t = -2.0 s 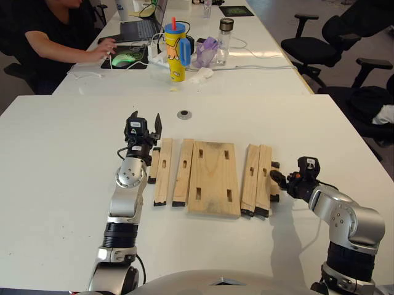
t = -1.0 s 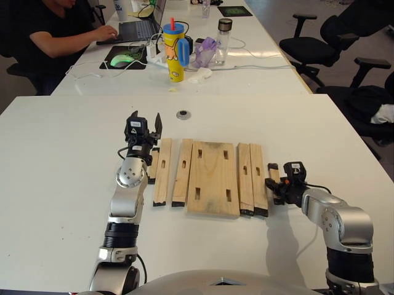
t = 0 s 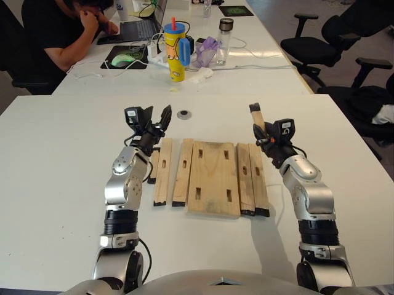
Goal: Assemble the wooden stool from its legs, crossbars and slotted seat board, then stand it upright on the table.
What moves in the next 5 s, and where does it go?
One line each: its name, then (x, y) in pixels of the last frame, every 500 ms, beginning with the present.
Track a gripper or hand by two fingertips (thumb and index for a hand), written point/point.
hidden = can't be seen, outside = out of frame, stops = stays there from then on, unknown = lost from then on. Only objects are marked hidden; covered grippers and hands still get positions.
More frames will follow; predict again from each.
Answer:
short wooden crossbar: (260, 124) (227, 121) (214, 124) (213, 127) (209, 134) (188, 120) (173, 147) (169, 153) (168, 151) (170, 150) (162, 151)
long slotted wooden leg: (183, 172) (183, 172) (183, 172) (183, 172) (183, 172) (183, 172) (183, 172) (182, 172) (179, 171) (176, 171) (165, 171)
long slotted wooden leg: (163, 171) (163, 171) (163, 171) (163, 171) (163, 171) (163, 171) (163, 171) (163, 171) (163, 171) (160, 171) (153, 171)
left gripper: (153, 106)/(170, 104) (194, 100)/(200, 101) (204, 101)/(214, 104) (203, 104)/(207, 108) (196, 114)/(201, 117) (169, 100)/(175, 103) (155, 130)/(161, 133) (153, 137)/(159, 140) (153, 135)/(159, 137) (159, 134)/(165, 133) (156, 135)/(162, 136)
right gripper: (254, 124)/(265, 122) (220, 123)/(231, 117) (207, 128)/(219, 120) (207, 130)/(217, 123) (204, 139)/(214, 130) (213, 151)/(227, 135) (245, 128)/(263, 121) (247, 126)/(264, 121) (240, 128)/(257, 123) (236, 132)/(253, 126) (234, 136)/(251, 130)
human hand on the left: (92, 15)/(87, 12) (94, 16)/(89, 13) (100, 17)/(100, 14) (113, 27)/(118, 28) stops

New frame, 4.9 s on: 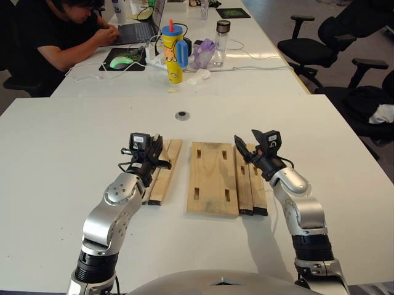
long slotted wooden leg: (153, 171) (149, 171) (145, 169) (142, 168) stops
left gripper: (155, 135)/(161, 136) (158, 136)/(164, 136) (157, 128)/(165, 129) (132, 96)/(148, 98) (147, 72)/(161, 73) (167, 106)/(179, 108) (158, 103)/(170, 103) (156, 98)/(169, 98) (144, 96)/(158, 96) (150, 133)/(166, 137) (157, 167)/(175, 173)
right gripper: (235, 135)/(252, 129) (233, 138)/(250, 133) (230, 136)/(247, 130) (224, 138)/(240, 132) (219, 135)/(235, 128) (215, 136)/(231, 129) (215, 135)/(231, 129) (214, 136)/(230, 129) (214, 135)/(230, 129) (216, 136)/(232, 129) (218, 136)/(234, 129)

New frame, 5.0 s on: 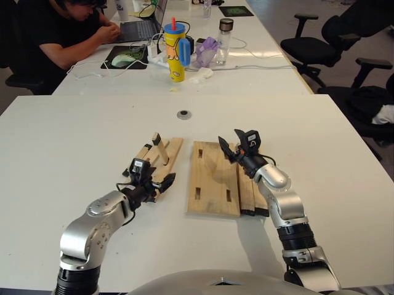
short wooden crossbar: (161, 149) (161, 149) (163, 143) (172, 117) (183, 104) (191, 104) (224, 103) (259, 81) (246, 81) (218, 104) (206, 126)
long slotted wooden leg: (164, 170) (163, 169) (167, 164) (194, 141) (215, 132) (221, 129) (251, 123) (281, 99) (271, 99) (252, 119) (238, 135)
slotted wooden seat board: (214, 178) (214, 178) (214, 178) (214, 178) (214, 178) (214, 178) (214, 178) (214, 178) (209, 170) (191, 165) (191, 165)
left gripper: (157, 167)/(175, 173) (151, 178)/(173, 179) (156, 170)/(169, 172) (176, 153)/(188, 158) (192, 146)/(203, 153) (191, 138)/(199, 145) (182, 158)/(189, 167) (216, 191)/(215, 216) (218, 182)/(219, 204) (196, 177)/(199, 198) (196, 177)/(199, 198)
right gripper: (218, 136)/(234, 129) (221, 134)/(236, 127) (233, 127)/(249, 120) (234, 117)/(246, 108) (235, 115)/(240, 101) (240, 113)/(241, 101) (268, 107)/(266, 99) (299, 88)/(296, 79) (289, 87)/(286, 77) (267, 103)/(262, 96) (249, 115)/(244, 118)
human hand on the left: (114, 26)/(119, 28) (114, 26)/(119, 28) (113, 26)/(118, 28) (108, 24)/(112, 24) (95, 23)/(91, 20) (94, 23)/(88, 19) (93, 23)/(88, 19) (95, 23)/(94, 21) (94, 25)/(92, 23) stops
human hand on the right: (114, 25)/(118, 27) (114, 25)/(118, 27) (114, 25)/(118, 28) (112, 28)/(117, 31) (110, 29)/(116, 33) stops

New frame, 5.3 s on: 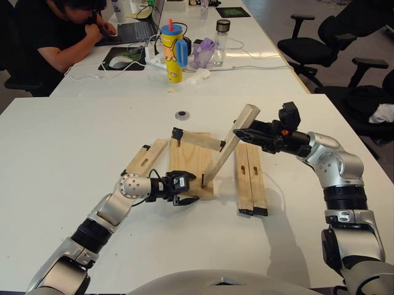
short wooden crossbar: (198, 140) (194, 149) (190, 158) (190, 154) (189, 150) (190, 149) (193, 148) (194, 145) stops
long slotted wooden leg: (230, 144) (227, 148) (223, 152) (222, 148) (221, 143) (221, 142) (225, 141) (226, 138) (227, 135) stops
slotted wooden seat board: (191, 165) (193, 165) (194, 165) (192, 161) (189, 157) (189, 157) (192, 156) (192, 154) stops
long slotted wooden leg: (243, 179) (244, 179) (244, 179) (243, 179) (242, 179) (241, 179) (243, 180) (250, 158) (270, 94) (249, 109) (223, 159)
long slotted wooden leg: (257, 179) (257, 180) (257, 180) (256, 180) (255, 180) (255, 179) (262, 179) (264, 179) stops
left gripper: (196, 177)/(199, 198) (198, 177)/(202, 197) (199, 176)/(205, 197) (198, 172)/(204, 192) (197, 167)/(203, 187) (197, 167)/(204, 186) (199, 167)/(206, 185) (192, 166)/(197, 186) (194, 171)/(200, 194) (199, 152)/(205, 173) (191, 126)/(206, 142)
right gripper: (238, 122)/(233, 131) (230, 129)/(224, 144) (222, 136)/(216, 156) (227, 155)/(233, 164) (233, 173)/(251, 172) (232, 181)/(253, 179) (233, 183)/(252, 180) (240, 161)/(257, 161) (260, 106)/(274, 108) (248, 133)/(257, 123) (233, 186)/(236, 166)
human hand on the left: (94, 26)/(91, 24) (96, 29)/(94, 27) (99, 31)/(97, 29) (96, 31)/(92, 28) (92, 30)/(87, 27) (93, 30)/(87, 27) (96, 33)/(91, 29) (95, 28)/(92, 25) (100, 23)/(102, 22) (107, 23)/(111, 23) (111, 24)/(117, 27)
human hand on the right: (109, 31)/(115, 33) (112, 34)/(118, 37) (114, 37)/(121, 40) (112, 37)/(118, 40) (110, 37)/(116, 40) (110, 37)/(116, 40) (114, 39)/(120, 42) (112, 35)/(118, 37) (112, 29)/(118, 32) (112, 26)/(118, 28) (113, 25)/(119, 28)

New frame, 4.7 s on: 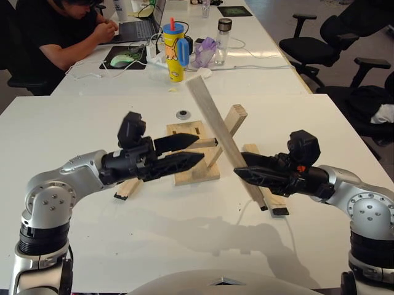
short wooden crossbar: (195, 144) (195, 144) (195, 144) (195, 144) (194, 143) (200, 136) (202, 135) (202, 135) (204, 136) (207, 136) (209, 136)
long slotted wooden leg: (228, 135) (228, 135) (228, 135) (228, 135) (227, 135) (229, 127) (230, 124) (230, 124) (232, 125) (235, 126) (237, 126)
slotted wooden seat board: (193, 152) (193, 152) (193, 152) (193, 152) (193, 152) (193, 147) (194, 146) (195, 146) (198, 147) (201, 147) (203, 147)
long slotted wooden leg: (227, 142) (222, 167) (214, 172) (166, 165) (145, 143) (149, 136) (158, 136) (167, 136) (175, 138) (180, 138) (182, 137)
left gripper: (199, 137)/(204, 155) (190, 126)/(207, 141) (188, 138)/(204, 150) (150, 139)/(160, 147) (131, 122)/(139, 129) (137, 117)/(145, 125) (147, 118)/(155, 128) (159, 119)/(168, 132) (170, 122)/(179, 136) (175, 122)/(184, 135) (178, 121)/(186, 135)
right gripper: (233, 170)/(239, 152) (233, 192)/(235, 171) (229, 196)/(232, 176) (209, 195)/(215, 175) (199, 195)/(208, 179) (201, 185)/(211, 170) (195, 175)/(206, 163) (191, 170)/(202, 160) (192, 172)/(202, 162) (193, 130)/(200, 124) (191, 122)/(199, 120)
human hand on the left: (109, 25)/(114, 25) (112, 24)/(118, 27) (112, 24)/(119, 29) (113, 25)/(119, 29) (112, 25)/(119, 29) (111, 25)/(117, 28) (107, 23)/(112, 25) (106, 25)/(111, 27) (113, 33)/(118, 35) stops
human hand on the right: (112, 25)/(118, 28) (113, 25)/(119, 28) outside outside outside (113, 26)/(119, 29) (113, 23)/(119, 25) (113, 24)/(120, 25) (117, 29)/(124, 30) (121, 32)/(128, 33) (123, 32)/(130, 33)

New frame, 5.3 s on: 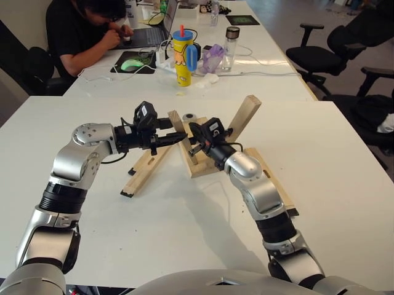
short wooden crossbar: (210, 136) (209, 136) (209, 136) (208, 136) (207, 136) (205, 135) (199, 138) (192, 138) (187, 138) (188, 138) (191, 139)
long slotted wooden leg: (238, 126) (239, 126) (240, 127) (239, 126) (238, 126) (235, 124) (230, 127) (223, 129) (217, 130) (217, 132) (220, 133)
slotted wooden seat board: (204, 147) (203, 146) (203, 146) (202, 146) (200, 146) (198, 146) (194, 147) (190, 146) (188, 145) (189, 146) (191, 147)
long slotted wooden leg: (183, 137) (181, 136) (180, 135) (179, 135) (178, 136) (177, 135) (170, 137) (162, 135) (156, 134) (157, 133) (161, 133)
left gripper: (179, 121)/(188, 134) (176, 125)/(184, 138) (172, 128)/(179, 143) (172, 94)/(185, 103) (173, 51)/(192, 53) (168, 50)/(192, 52) (127, 118)/(150, 119) (124, 134)/(143, 133) (122, 125)/(133, 124) (123, 114)/(127, 113) (142, 119)/(147, 119)
right gripper: (190, 124)/(198, 124) (195, 140)/(201, 139) (200, 157)/(205, 154) (200, 159)/(205, 157) (199, 159)/(204, 156) (198, 158)/(203, 155) (189, 161)/(194, 159) (184, 165)/(189, 163) (212, 149)/(217, 148) (248, 123)/(252, 122) (233, 123)/(238, 121)
human hand on the left: (114, 33)/(120, 36) (111, 31)/(115, 34) (107, 29)/(111, 32) (101, 28)/(103, 28) (95, 27)/(94, 25) (90, 27)/(88, 23) (91, 25)/(87, 21) (92, 24)/(88, 20) (91, 24)/(87, 21) (92, 26)/(90, 23) (94, 28)/(96, 26)
human hand on the right: (124, 31)/(132, 33) (121, 30)/(128, 32) (117, 28)/(124, 30) outside outside (113, 29)/(119, 31) stops

